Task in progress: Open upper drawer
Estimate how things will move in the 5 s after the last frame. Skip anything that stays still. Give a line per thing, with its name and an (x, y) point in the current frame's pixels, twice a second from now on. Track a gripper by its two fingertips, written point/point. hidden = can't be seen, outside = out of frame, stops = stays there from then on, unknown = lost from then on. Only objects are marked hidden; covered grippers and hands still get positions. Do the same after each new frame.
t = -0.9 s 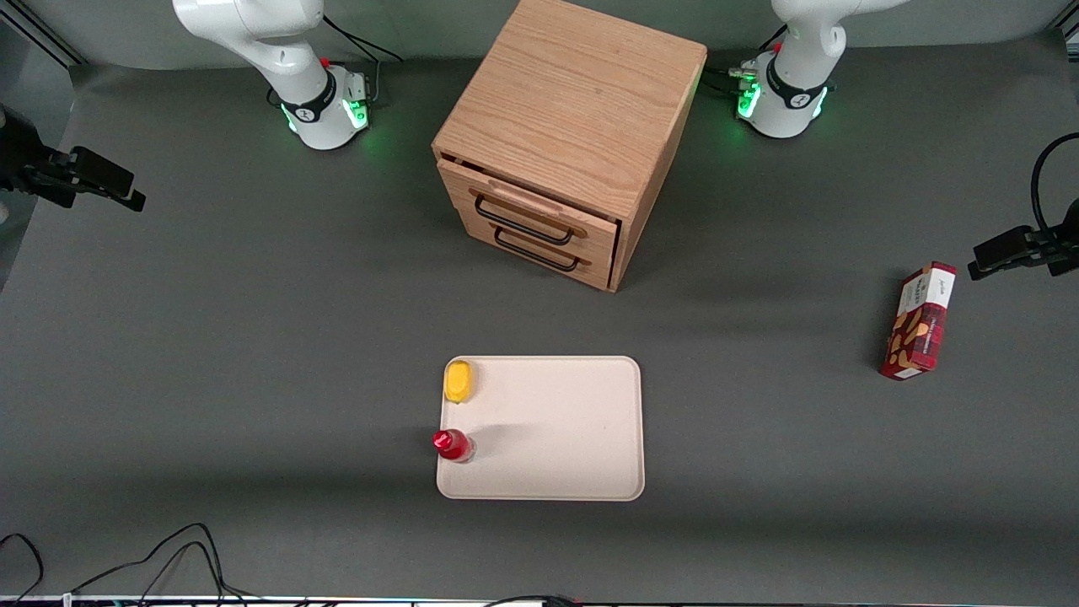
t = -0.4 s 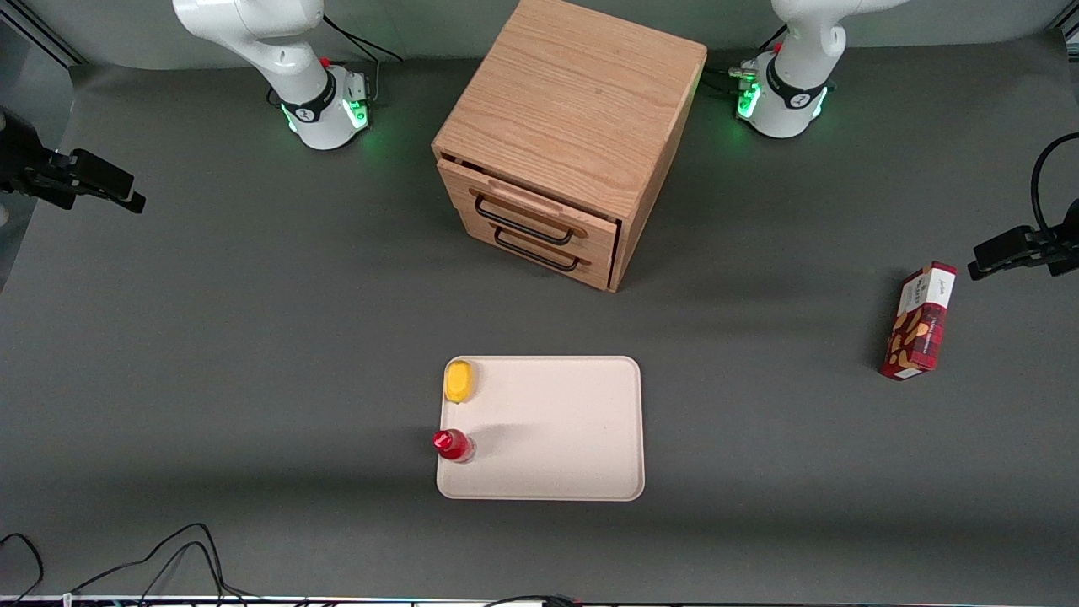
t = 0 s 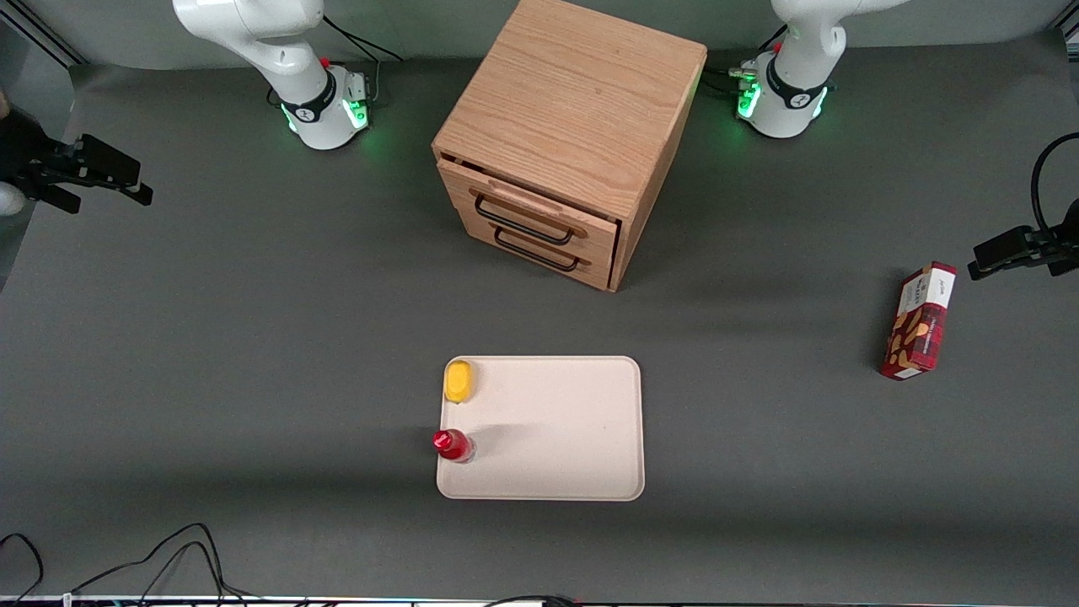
wooden upper drawer with black handle: (560, 148) (560, 148) (560, 148) (560, 148) (560, 148) (560, 148) (559, 150) (553, 163) (539, 190) (524, 218) (513, 242)
gripper: (84, 208)/(151, 200) (203, 225)/(255, 187) (354, 218)/(394, 167) (454, 249)/(484, 202) (491, 259)/(517, 214) (492, 260)/(519, 215) (500, 260)/(526, 216) (497, 280)/(524, 238) (486, 311)/(515, 271) (469, 343)/(498, 303) (454, 365)/(484, 324)

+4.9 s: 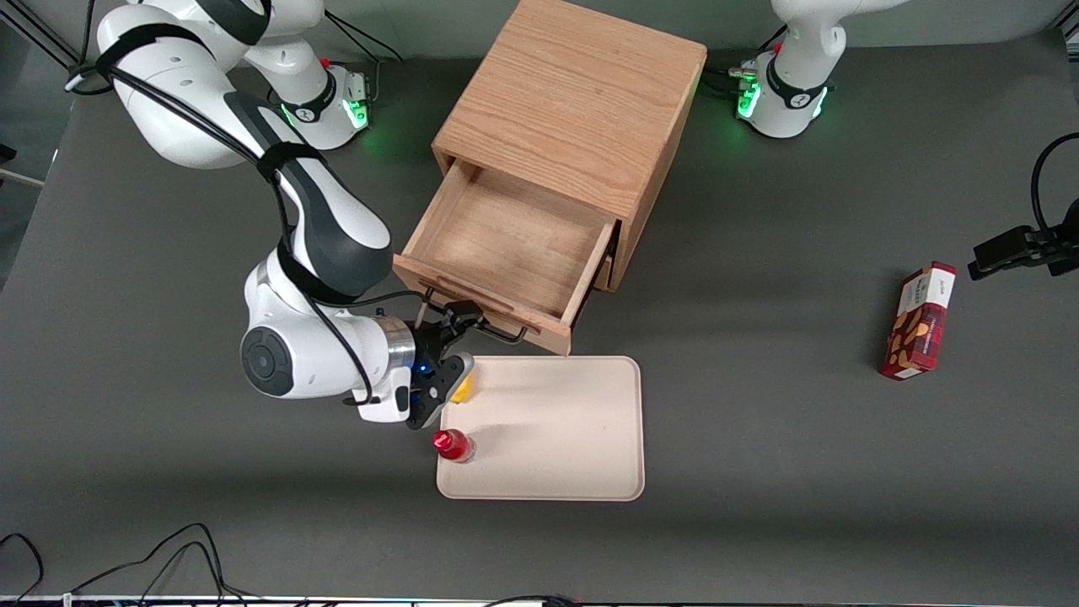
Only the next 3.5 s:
wooden upper drawer with black handle: (514, 239) (504, 259) (501, 265) stops
gripper: (456, 363)/(486, 322) (440, 387)/(469, 344) (436, 402)/(463, 357) (417, 409)/(443, 362) (334, 386)/(371, 327) (160, 303)/(216, 253) (118, 182)/(183, 167) (132, 171)/(199, 170)

